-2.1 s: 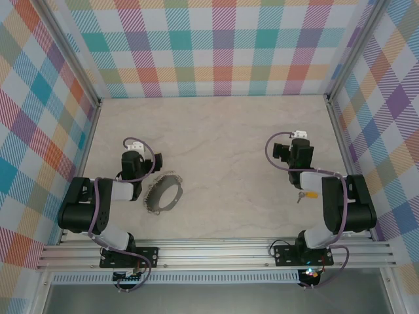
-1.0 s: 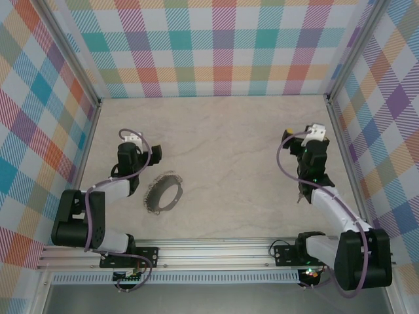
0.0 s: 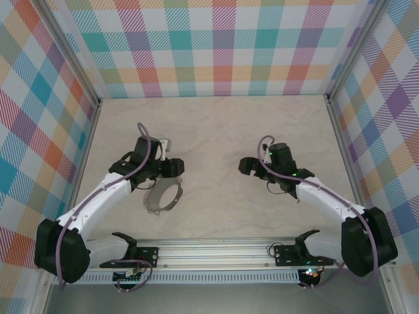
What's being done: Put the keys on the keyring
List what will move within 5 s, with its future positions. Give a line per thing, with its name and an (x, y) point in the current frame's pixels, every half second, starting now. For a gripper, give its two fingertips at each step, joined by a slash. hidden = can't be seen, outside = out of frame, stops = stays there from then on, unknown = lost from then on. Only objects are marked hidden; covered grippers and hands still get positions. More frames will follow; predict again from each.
large oval metal keyring: (163, 193) (163, 193) (163, 193) (163, 193) (163, 193) (163, 192) (163, 192) (163, 192) (164, 191) (175, 182) (200, 167)
robot's left gripper: (170, 167)/(182, 166) (181, 178)/(187, 179) (179, 178)/(184, 179) (177, 179)/(182, 180) (177, 181)/(182, 182) (177, 182)/(181, 183) (176, 181)/(181, 182) (174, 180)/(179, 182) (177, 179)/(178, 179) (183, 170)/(183, 170) (205, 153)/(205, 153)
robot's right gripper: (242, 164)/(261, 169) (230, 178)/(248, 181) (230, 178)/(248, 181) (229, 178)/(247, 181) (229, 178)/(247, 181) (229, 178)/(247, 182) (229, 179)/(247, 182) (229, 179)/(247, 182) (228, 178)/(246, 181) (229, 172)/(249, 175) (229, 144)/(242, 144)

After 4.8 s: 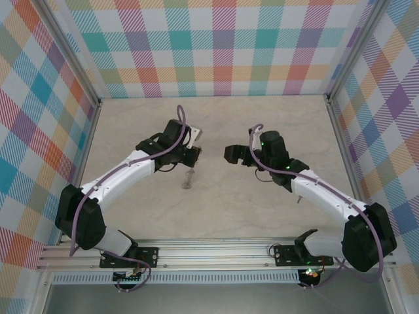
large oval metal keyring: (192, 169) (212, 163) (230, 159) (228, 163) (226, 166) (226, 160) (227, 154) (226, 152) (226, 148) (229, 145) (229, 146)
robot's left gripper: (196, 154)/(196, 154) (215, 149)/(215, 149) (222, 146)/(222, 146) (223, 147)/(223, 147) (223, 148)/(224, 148) (225, 145)/(225, 145) (228, 136)/(231, 140) (216, 123)/(224, 127) (218, 119)/(225, 121) (223, 120)/(227, 122) (228, 124)/(231, 125)
robot's right gripper: (226, 150)/(243, 151) (229, 143)/(234, 142) (226, 146)/(229, 146) (225, 148)/(227, 147) (228, 147)/(229, 146) (229, 146)/(229, 146) (232, 140)/(232, 139) (233, 133)/(233, 133) (233, 129)/(233, 129) stops

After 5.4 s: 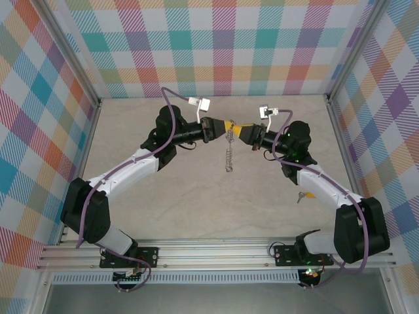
large oval metal keyring: (230, 147) (230, 149) (231, 150) (231, 152) (231, 152) (232, 153) (233, 153) (230, 145) (232, 140) stops
robot's left gripper: (230, 124)/(231, 125) (232, 126)/(232, 126) (234, 129)/(234, 129) (235, 133)/(235, 133) (235, 133)/(235, 133) (236, 133)/(236, 133) (231, 122)/(235, 127) (223, 118)/(227, 120) (227, 111)/(229, 112) (231, 115)/(233, 116) (232, 116)/(234, 116)
robot's right gripper: (234, 128)/(234, 128) (235, 128)/(236, 127) (247, 124)/(249, 122) (241, 134)/(242, 133) (240, 134)/(241, 133) (236, 135)/(236, 135) (237, 132)/(237, 132) (238, 122)/(238, 122) (239, 115)/(239, 114) stops

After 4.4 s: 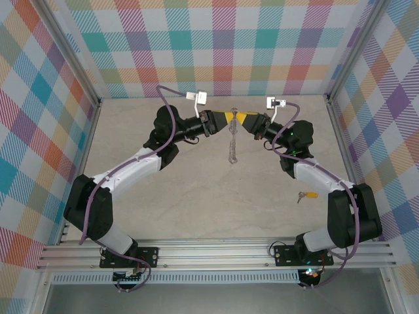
large oval metal keyring: (233, 136) (231, 138) (233, 135) (236, 139) (234, 147) (235, 150) (234, 149) (234, 143) (232, 135) (232, 134) (233, 131)
robot's left gripper: (231, 114)/(233, 115) (232, 116)/(234, 116) (234, 115)/(235, 115) (234, 119)/(234, 119) (236, 125)/(236, 125) (236, 129)/(236, 129) (235, 130)/(235, 130) (222, 116)/(228, 121) (222, 109)/(225, 111) (229, 110)/(231, 111) (231, 111)/(233, 112)
robot's right gripper: (238, 115)/(238, 114) (237, 115)/(237, 115) (236, 115)/(236, 115) (240, 115)/(241, 114) (246, 118)/(247, 117) (238, 128)/(238, 127) (237, 128)/(237, 128) (239, 124)/(239, 124) (240, 113)/(240, 113) (237, 109)/(237, 109) (238, 108)/(238, 108)

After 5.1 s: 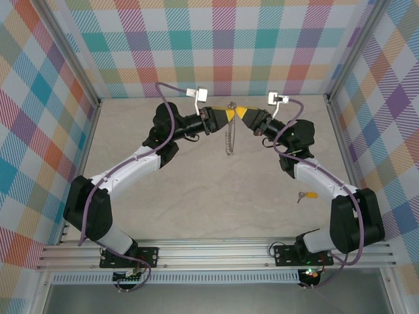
large oval metal keyring: (230, 129) (231, 133) (232, 134) (238, 141) (235, 150) (234, 152) (239, 148) (236, 150) (236, 150) (238, 149) (237, 146)
robot's left gripper: (232, 111)/(234, 113) (233, 111)/(235, 113) (235, 111)/(235, 111) (238, 120)/(238, 120) (239, 128)/(239, 128) (239, 130)/(239, 130) (240, 130)/(240, 130) (240, 131)/(240, 131) (240, 131)/(240, 131) (239, 130)/(239, 130) (221, 113)/(226, 117)
robot's right gripper: (238, 108)/(238, 108) (238, 109)/(238, 109) (238, 109)/(238, 109) (251, 111)/(253, 110) (247, 123)/(249, 121) (242, 126)/(243, 125) (246, 127)/(248, 125) (245, 128)/(246, 127) (242, 130)/(243, 129) (242, 130)/(242, 130) (245, 128)/(245, 128)

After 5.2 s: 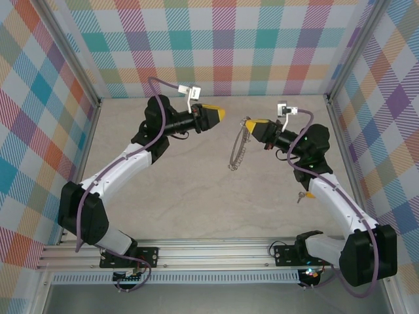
large oval metal keyring: (240, 144) (240, 132) (239, 134) (238, 130) (238, 131) (238, 131) (238, 133) (237, 133) (236, 137) (234, 145) (236, 151)
robot's left gripper: (221, 110)/(225, 112) (237, 112)/(238, 113) (237, 109)/(239, 111) (239, 110)/(240, 112) (240, 112)/(241, 113) (241, 111)/(241, 111) (241, 112)/(242, 113) (241, 113)/(241, 113) (239, 120)/(239, 120) (238, 128)/(238, 129) (239, 131)/(239, 131)
robot's right gripper: (247, 123)/(247, 123) (246, 115)/(246, 115) (245, 112)/(245, 112) (245, 111)/(245, 111) (245, 111)/(245, 111) (244, 112)/(244, 112) (244, 112)/(244, 112) (244, 112)/(244, 112) (247, 113)/(249, 112) (250, 120)/(252, 117) (245, 129)/(246, 126)

